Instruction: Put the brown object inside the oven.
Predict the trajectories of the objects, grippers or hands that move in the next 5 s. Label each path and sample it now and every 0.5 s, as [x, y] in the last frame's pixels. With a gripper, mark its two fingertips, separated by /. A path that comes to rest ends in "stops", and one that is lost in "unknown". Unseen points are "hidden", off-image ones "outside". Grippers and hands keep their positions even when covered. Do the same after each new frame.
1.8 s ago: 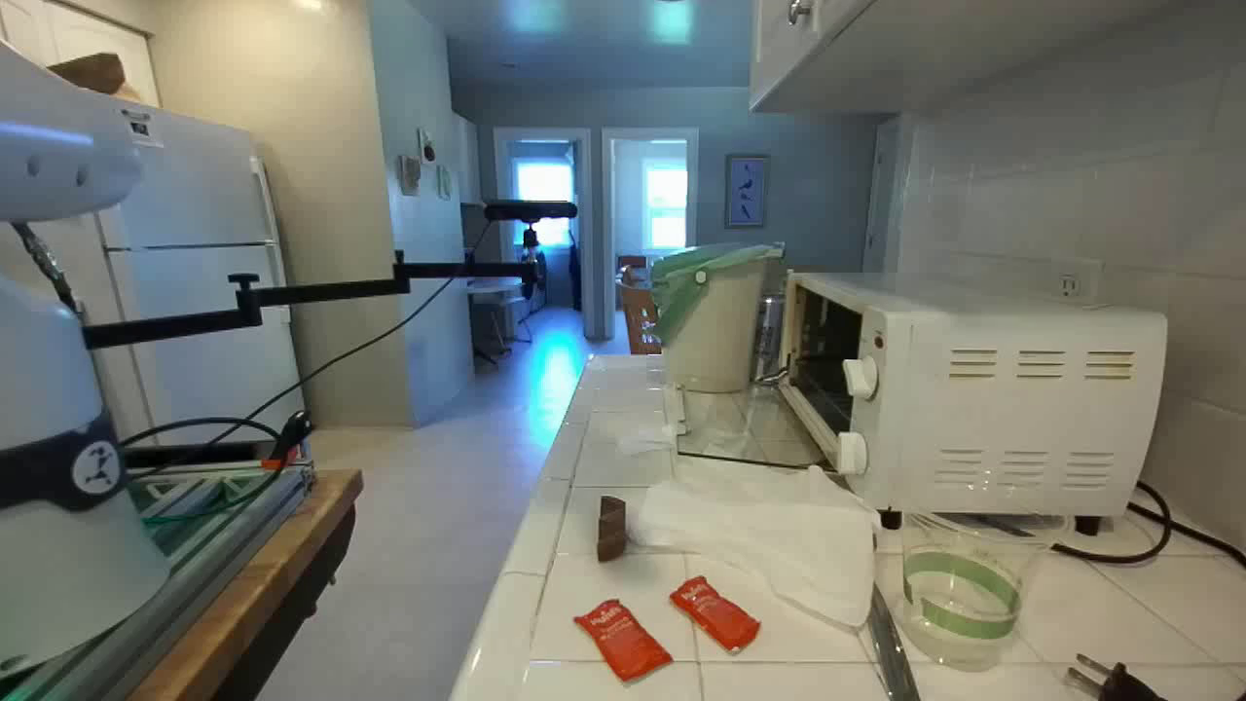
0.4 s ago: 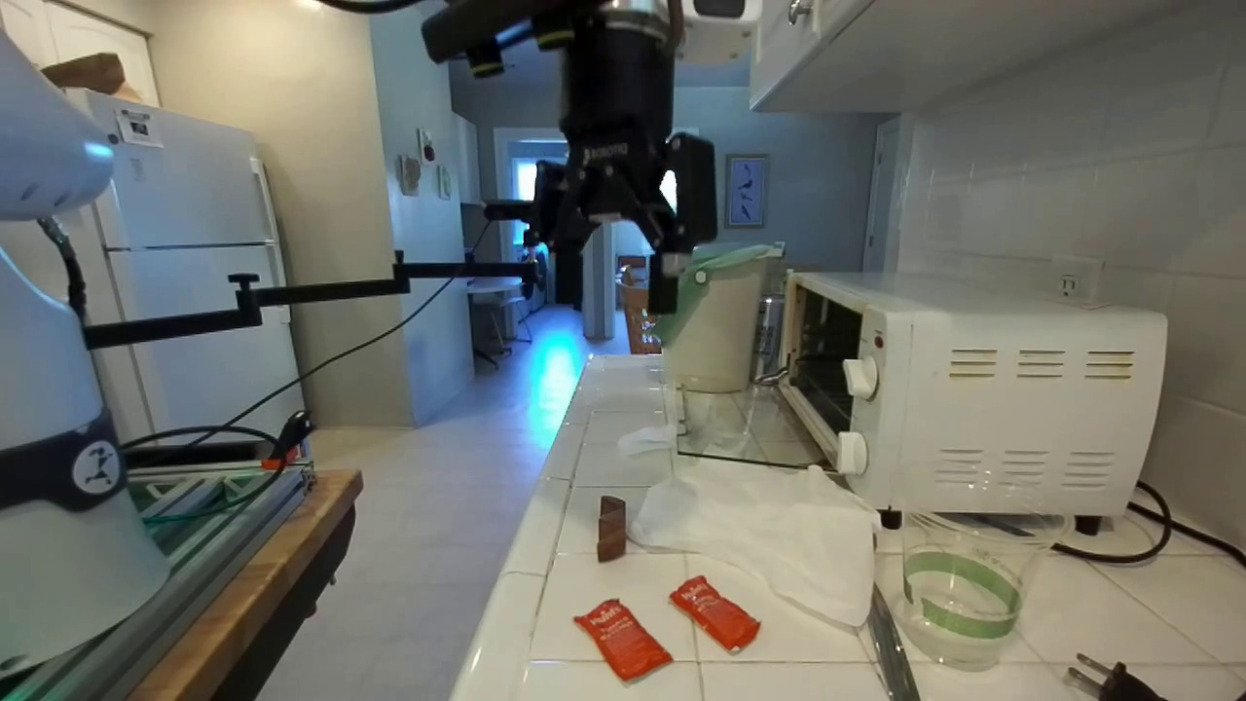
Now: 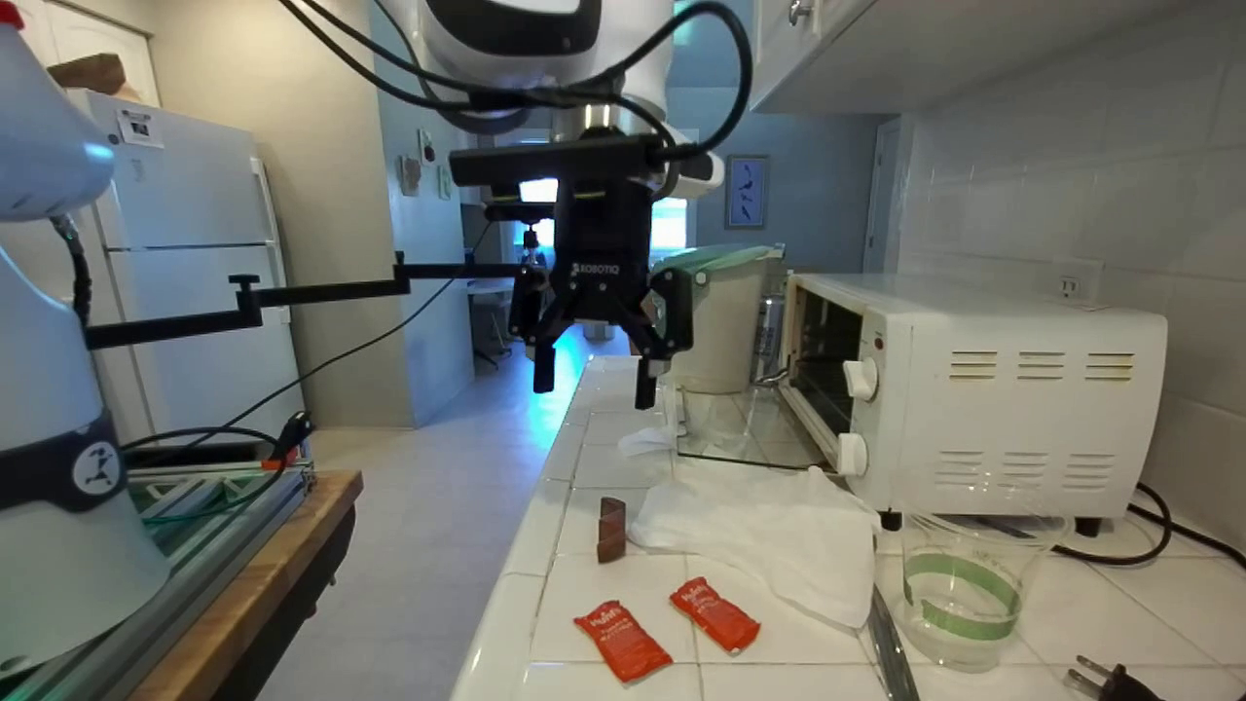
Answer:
small brown block: [611, 528] [611, 528] [611, 528] [611, 528] [610, 520] [609, 511] [607, 502] [645, 424] [711, 354] [727, 360] [743, 365]
gripper: [645, 405]/[550, 393] [652, 436]/[554, 431] [656, 459]/[561, 454] [666, 500]/[573, 499] [637, 524]/[593, 523] [631, 521]/[602, 522] [627, 498]/[600, 499] [655, 421]/[628, 425] [719, 354]/[697, 363] [737, 366]/[722, 376] [745, 368]/[731, 378]

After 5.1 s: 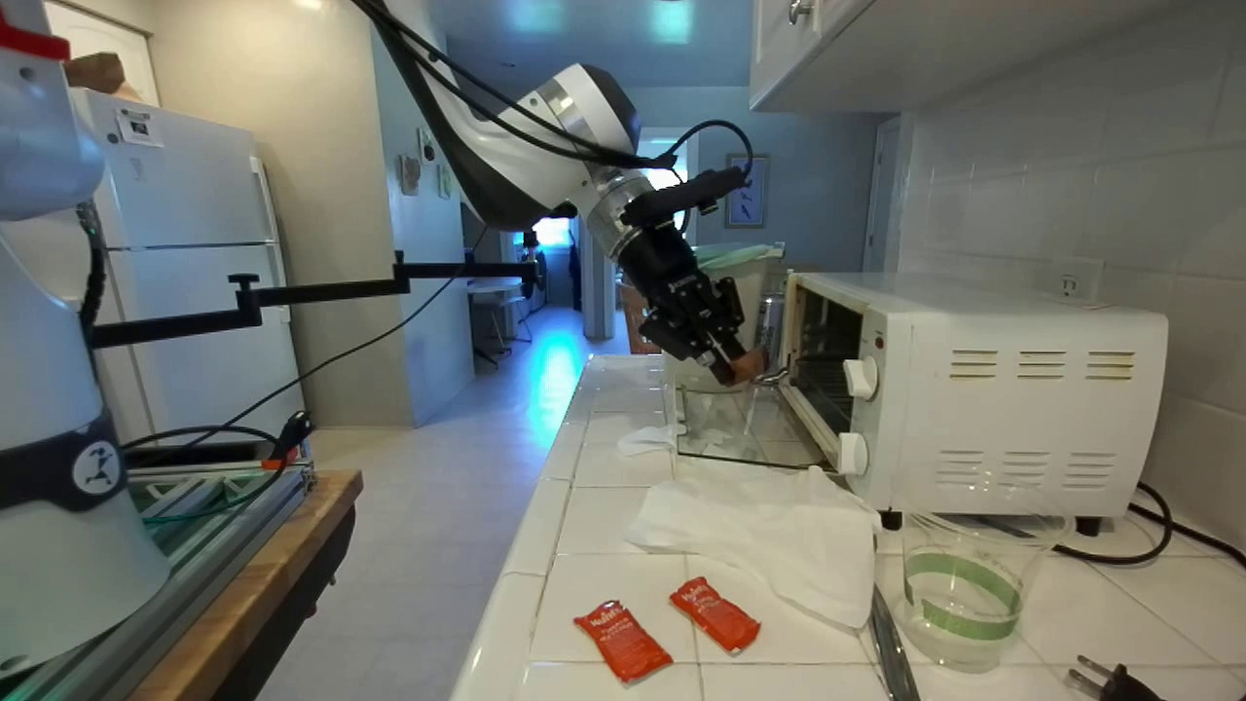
small brown block: [746, 366] [776, 360] [806, 355] [829, 350] [841, 351] [847, 365] hidden hidden hidden hidden hidden
gripper: [747, 368]/[732, 378] [782, 353]/[773, 364] [796, 365]/[792, 376] [814, 358]/[814, 368] [832, 359]/[834, 369] [836, 369]/[839, 380] [843, 373]/[847, 385] [841, 365]/[850, 390] [807, 344]/[815, 379] [766, 341]/[759, 371] [725, 318]/[706, 341]

